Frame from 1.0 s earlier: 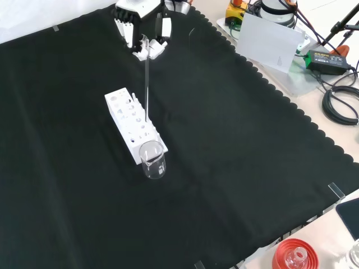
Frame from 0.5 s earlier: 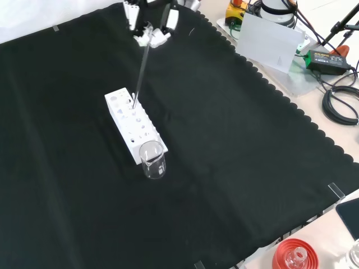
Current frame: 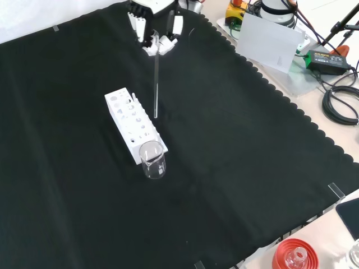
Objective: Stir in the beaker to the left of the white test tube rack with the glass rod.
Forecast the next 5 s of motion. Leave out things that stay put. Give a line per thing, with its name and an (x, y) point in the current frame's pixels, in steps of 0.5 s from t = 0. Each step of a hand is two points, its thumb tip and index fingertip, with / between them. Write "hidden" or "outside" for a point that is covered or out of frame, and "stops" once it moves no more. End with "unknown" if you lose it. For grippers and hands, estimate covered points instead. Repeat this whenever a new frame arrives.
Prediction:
glass stirring rod: (156, 78) (152, 78) (152, 79) (154, 82) (156, 87) (161, 94) (155, 109) (150, 115) (145, 120) (150, 126) (156, 133)
white robot hand: (162, 50)/(152, 52) (157, 50)/(148, 53) (157, 50)/(148, 53) (160, 53)/(151, 56) (162, 57)/(154, 61) (166, 65)/(158, 69) (160, 81)/(152, 86) (154, 85)/(146, 90) (147, 90)/(139, 94) (153, 96)/(145, 101) (160, 105)/(153, 111)

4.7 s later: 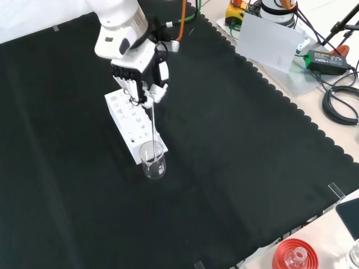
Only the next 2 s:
glass stirring rod: (154, 129) (158, 135) (157, 140) (149, 140) (145, 136)
white robot hand: (157, 99)/(149, 104) (162, 109)/(155, 115) (161, 116)/(154, 123) (152, 115)/(145, 121) (147, 111)/(140, 117)

